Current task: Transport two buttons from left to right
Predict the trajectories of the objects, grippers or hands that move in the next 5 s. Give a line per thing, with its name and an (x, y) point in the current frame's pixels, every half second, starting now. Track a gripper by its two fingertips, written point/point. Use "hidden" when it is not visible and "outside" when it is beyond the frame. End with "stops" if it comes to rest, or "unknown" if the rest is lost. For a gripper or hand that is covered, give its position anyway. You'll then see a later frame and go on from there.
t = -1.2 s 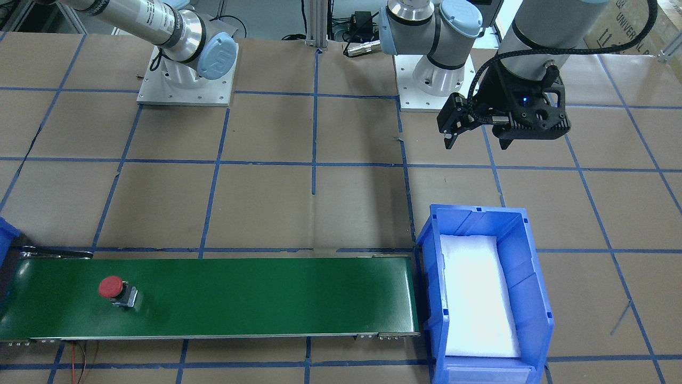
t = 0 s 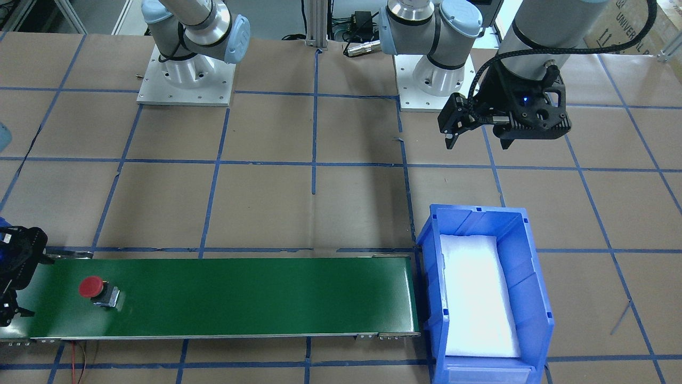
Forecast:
red push button: (99, 292) (93, 292) (87, 292) (81, 292) (75, 292) (70, 293) (61, 293) (36, 293) (11, 292) hidden hidden
robot's right gripper: (51, 266)/(33, 314) (66, 268)/(45, 314) (71, 270)/(50, 316) (76, 271)/(55, 316) (77, 269)/(57, 314) (78, 270)/(58, 314) (79, 271)/(59, 314) (69, 281)/(58, 306) (26, 288)/(16, 309) outside outside

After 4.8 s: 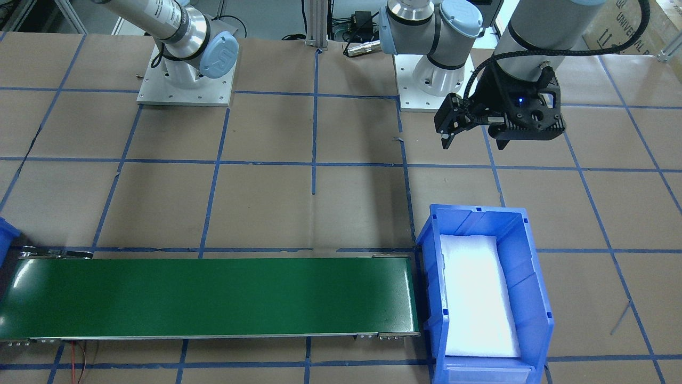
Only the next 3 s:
robot's right gripper: outside outside outside outside outside (98, 104)/(44, 137) (201, 122)/(144, 145)

